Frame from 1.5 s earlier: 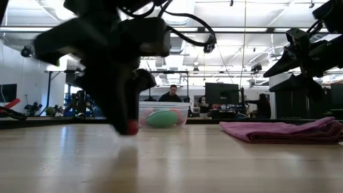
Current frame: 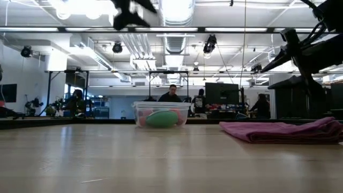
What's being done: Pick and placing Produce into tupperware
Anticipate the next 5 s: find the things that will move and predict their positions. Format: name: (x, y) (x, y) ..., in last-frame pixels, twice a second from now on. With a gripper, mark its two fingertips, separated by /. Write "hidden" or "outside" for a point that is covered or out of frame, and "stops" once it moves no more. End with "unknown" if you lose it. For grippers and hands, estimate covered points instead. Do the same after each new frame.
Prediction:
robot's left gripper: (151, 33)/(157, 22) outside outside (99, 13)/outside (91, 37)/(87, 22) (91, 68)/(91, 58) (92, 73)/(92, 64) (92, 78)/(92, 69) (92, 80)/(93, 72) stops
robot's right gripper: (261, 73)/(268, 87) outside outside outside/(273, 2) (276, 2)/(268, 18) (262, 51)/(261, 64) (261, 59)/(260, 71) stops

